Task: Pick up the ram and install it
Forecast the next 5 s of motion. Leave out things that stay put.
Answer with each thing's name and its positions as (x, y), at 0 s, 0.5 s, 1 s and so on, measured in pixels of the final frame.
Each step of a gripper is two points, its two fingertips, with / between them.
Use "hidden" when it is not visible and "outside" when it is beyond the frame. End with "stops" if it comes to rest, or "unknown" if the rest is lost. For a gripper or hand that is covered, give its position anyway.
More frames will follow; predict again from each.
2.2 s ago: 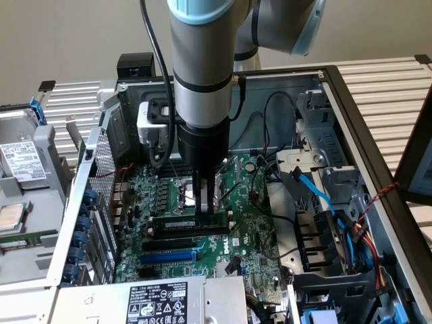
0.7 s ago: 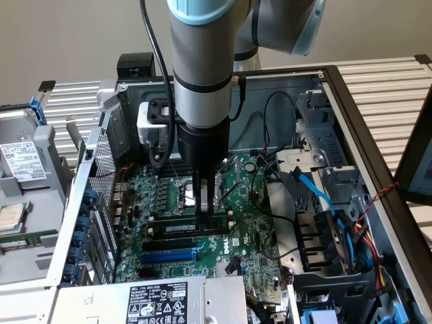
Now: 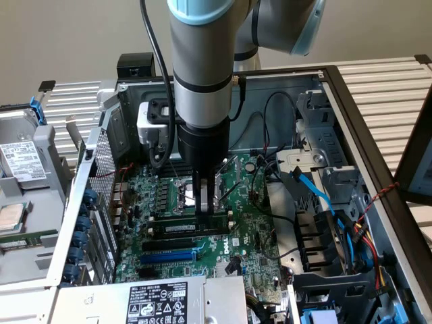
black robot gripper: (205, 229)/(205, 219) (205, 229)/(205, 219) (204, 227)/(204, 217) (203, 220)/(203, 210) (203, 215)/(203, 206) (203, 215)/(203, 206) (203, 215)/(203, 206) (203, 213)/(203, 209) (202, 213)/(202, 209) (201, 214)/(201, 211) (200, 217)/(200, 213)

